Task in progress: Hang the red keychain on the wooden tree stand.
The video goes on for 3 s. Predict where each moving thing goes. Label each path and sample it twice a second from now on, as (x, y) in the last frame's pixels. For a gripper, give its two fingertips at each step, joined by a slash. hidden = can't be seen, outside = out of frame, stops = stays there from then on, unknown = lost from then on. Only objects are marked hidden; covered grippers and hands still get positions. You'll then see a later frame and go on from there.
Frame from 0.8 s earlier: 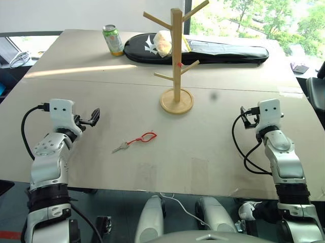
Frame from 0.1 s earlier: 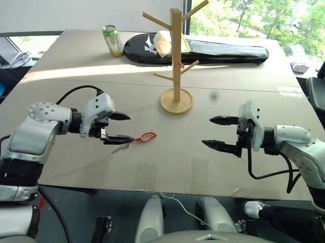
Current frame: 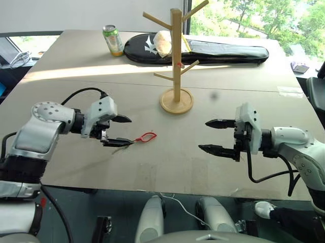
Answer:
red keychain with keys: (137, 141) (137, 141) (150, 117) (164, 92) (174, 75) (179, 77) (184, 78)
left gripper: (134, 143)/(132, 121) (142, 150)/(142, 130) (153, 121)/(152, 107) (164, 92)/(163, 85) (172, 74)/(170, 70) (175, 76)/(173, 72) (175, 80)/(164, 70)
right gripper: (199, 146)/(205, 124) (198, 151)/(205, 129) (201, 131)/(212, 109) (205, 112)/(218, 90) (204, 98)/(220, 77) (203, 95)/(219, 75) (204, 95)/(220, 75)

